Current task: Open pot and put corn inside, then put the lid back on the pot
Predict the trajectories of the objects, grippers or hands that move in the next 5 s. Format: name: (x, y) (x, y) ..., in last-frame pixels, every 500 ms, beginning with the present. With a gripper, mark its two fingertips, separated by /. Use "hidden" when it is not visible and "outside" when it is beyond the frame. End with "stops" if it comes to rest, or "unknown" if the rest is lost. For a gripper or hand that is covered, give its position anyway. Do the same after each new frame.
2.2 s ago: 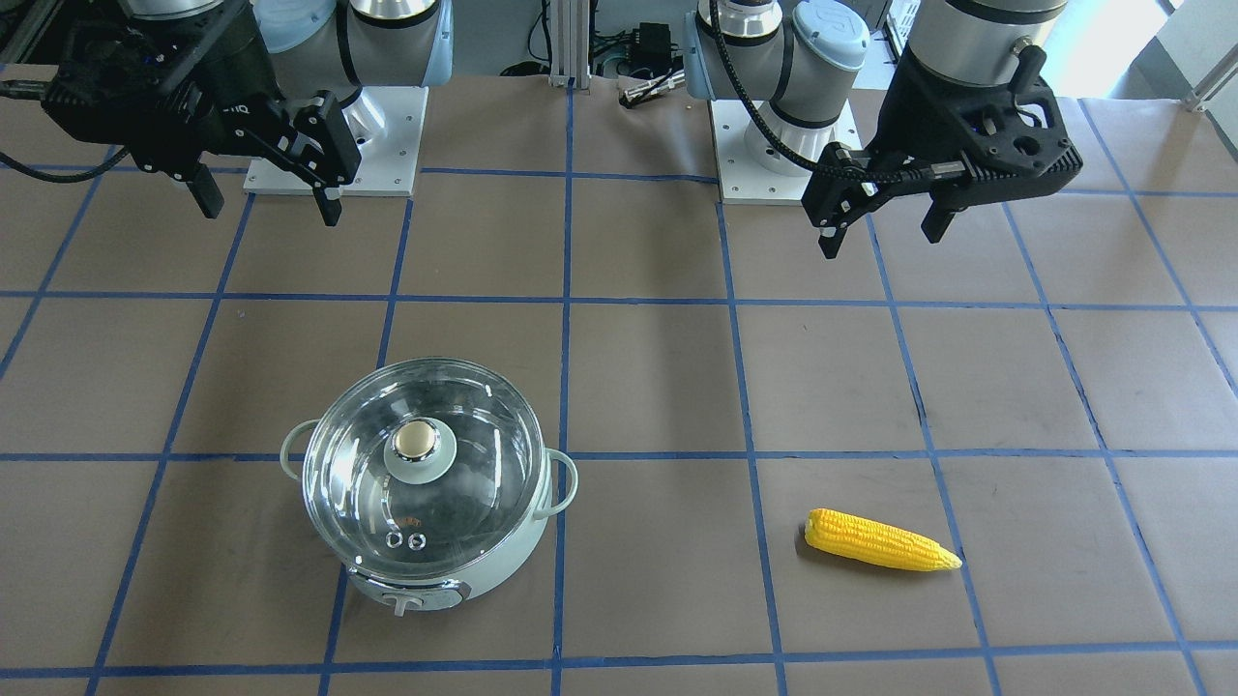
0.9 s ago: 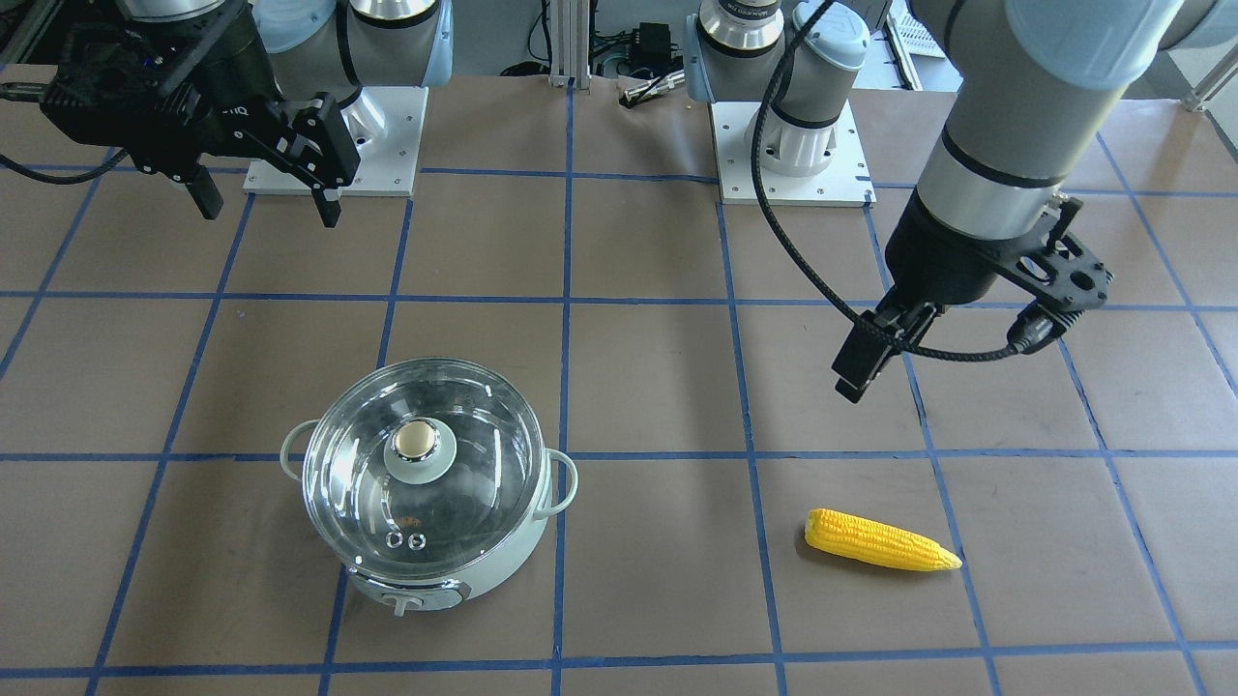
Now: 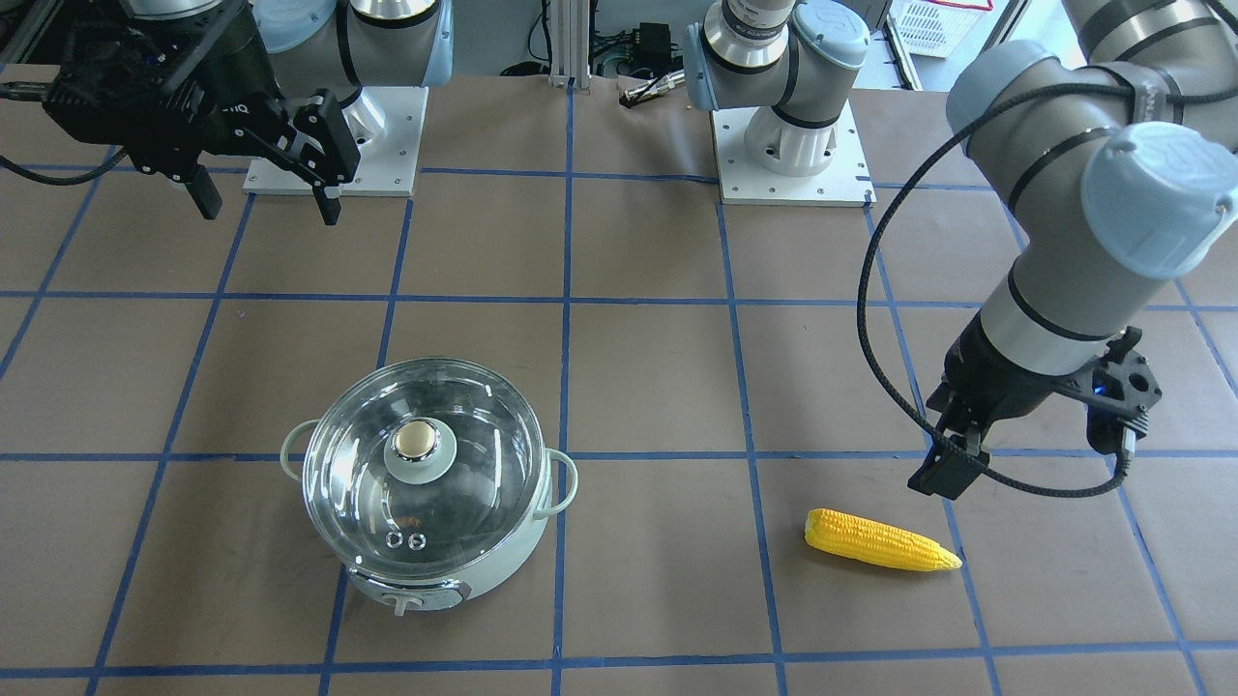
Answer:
yellow corn cob: (880, 541) (880, 541) (880, 541) (880, 541) (880, 541) (880, 540) (884, 533) (897, 513) (917, 482) (937, 450) (940, 436)
robot's left gripper: (925, 443)/(915, 519) (909, 459)/(901, 536) (895, 472)/(888, 547) (883, 492)/(875, 566) (877, 504)/(869, 575) (872, 500)/(864, 569) (862, 512)/(858, 559) (875, 499)/(872, 533) (897, 468)/(896, 497) (913, 432)/(913, 462) (913, 421)/(913, 451)
robot's right gripper: (329, 220)/(220, 214) (328, 220)/(220, 215) (328, 220)/(219, 216) (328, 221)/(220, 215) (331, 221)/(223, 217) (348, 292)/(243, 285) (430, 433)/(340, 416) (460, 455)/(376, 436) (458, 445)/(377, 424) (455, 444)/(382, 427) (444, 443)/(398, 432)

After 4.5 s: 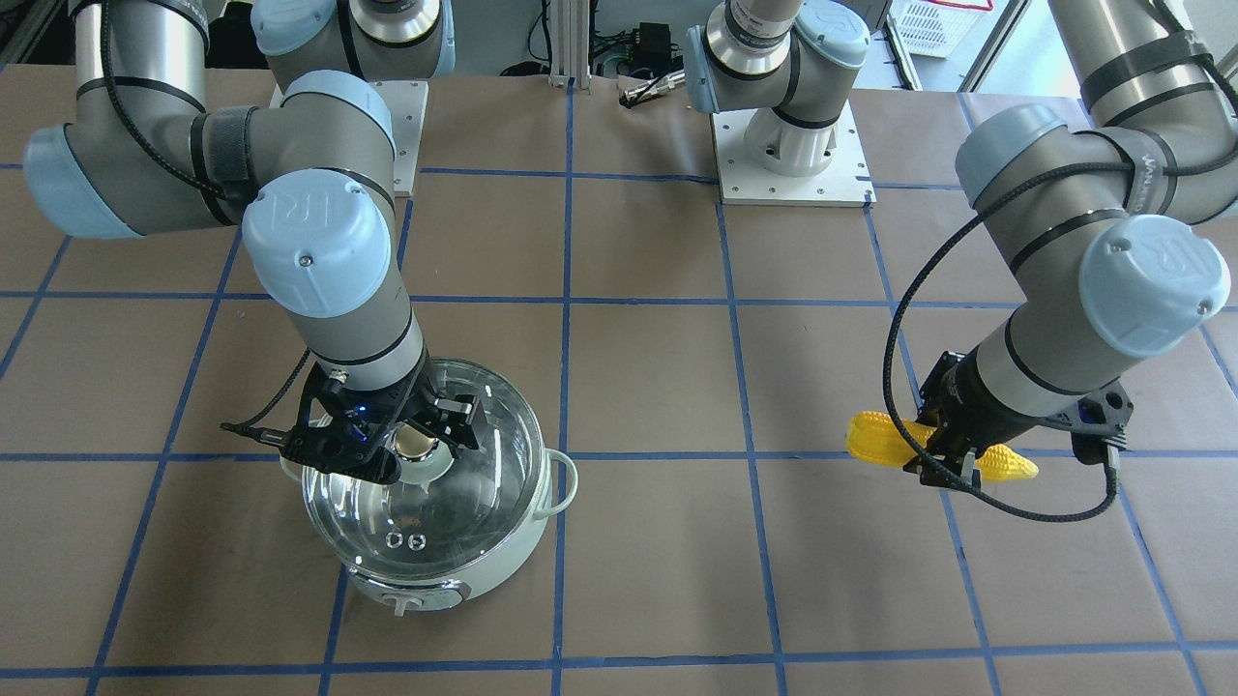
yellow corn cob: (938, 449) (940, 435) (936, 424) (916, 418) (896, 412) (767, 403) (635, 405) (546, 415) (457, 426) (426, 433) (421, 438)
glass pot lid with knob: (424, 464) (425, 463) (391, 452) (273, 418) (154, 383) (52, 365) (16, 363) stops
robot's left gripper: (913, 430)/(913, 460) (913, 421)/(913, 451) (914, 415)/(914, 445) (917, 407)/(919, 437) (874, 405)/(878, 436) (738, 401)/(740, 431) (594, 402)/(588, 429) (500, 431)/(491, 456) (420, 428)/(407, 453) (415, 438)/(403, 464) (406, 438)/(395, 464)
robot's right gripper: (454, 444)/(382, 427) (444, 442)/(399, 432) (442, 436)/(398, 426) (341, 404)/(294, 396) (142, 342)/(89, 339) (32, 324)/outside (9, 329)/outside stops

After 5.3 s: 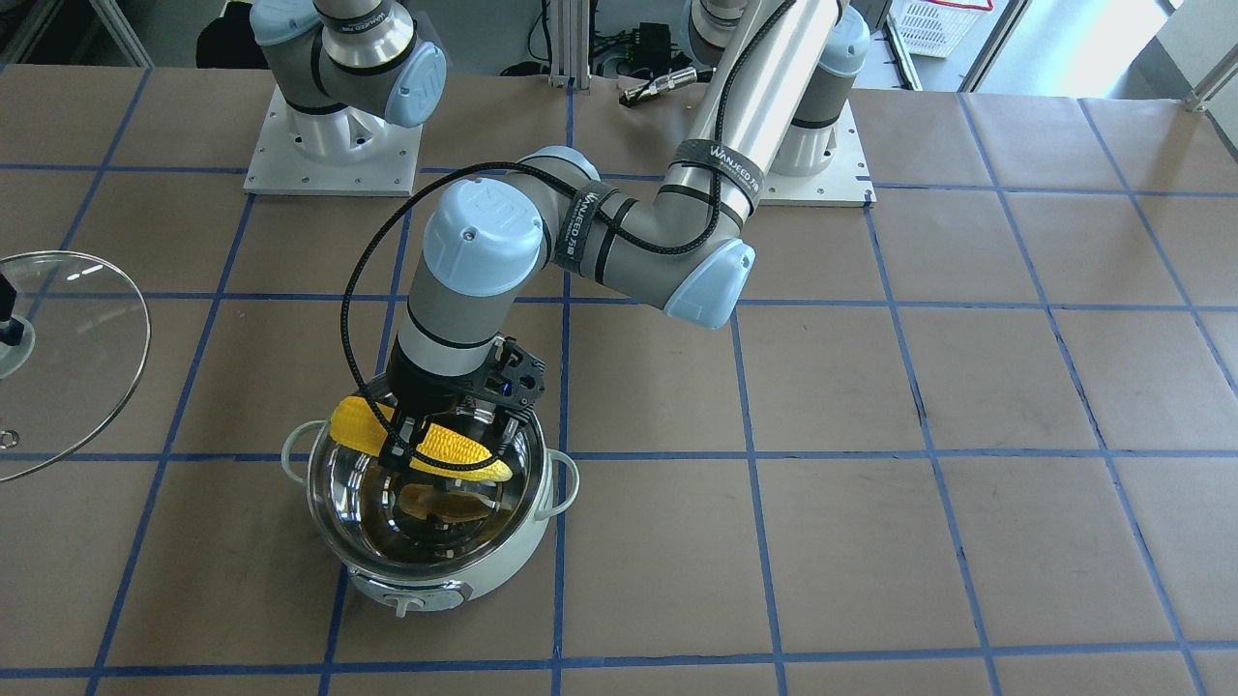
yellow corn cob: (418, 441) (412, 424) (414, 452) (416, 480) (418, 499) stops
glass pot lid with knob: (10, 367) (10, 367) (16, 371) (23, 375) (56, 386) (143, 414) (248, 433) (356, 450) (420, 461) stops
robot's left gripper: (406, 433)/(392, 465) (403, 413)/(384, 452) (420, 363)/(389, 400) (445, 352)/(397, 388) (622, 402)/(540, 436) (761, 383)/(675, 412) (802, 361)/(712, 383) (867, 316)/(773, 331) (893, 288)/(798, 293) (891, 268)/(800, 272) (903, 270)/(814, 277)
robot's right gripper: (14, 333)/outside (15, 333)/outside (15, 332)/outside (13, 330)/outside (41, 344)/outside (137, 365)/(80, 365) (309, 415)/(257, 410) (406, 437)/(359, 429) (440, 435)/(395, 425) stops

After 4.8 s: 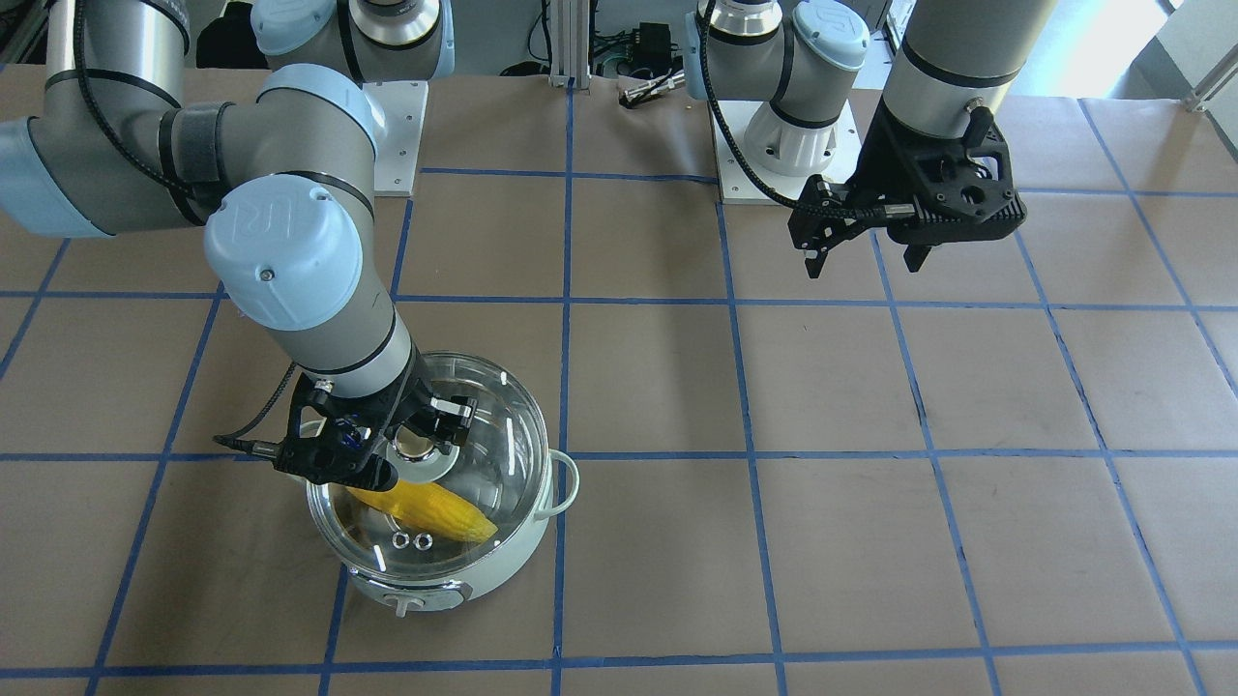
robot's left gripper: (902, 268)/(812, 274) (903, 272)/(814, 279) (901, 278)/(813, 284) (901, 278)/(812, 285) (898, 285)/(811, 291) (897, 289)/(810, 295) (895, 291)/(809, 298) (895, 293)/(809, 300) (895, 295)/(808, 301) stops
robot's right gripper: (444, 439)/(400, 431) (444, 441)/(400, 432) (442, 445)/(398, 436) (437, 444)/(392, 435) (442, 444)/(373, 429) (401, 399)/(306, 388) (307, 243)/(197, 238) (322, 206)/(212, 204) (335, 210)/(226, 210) stops

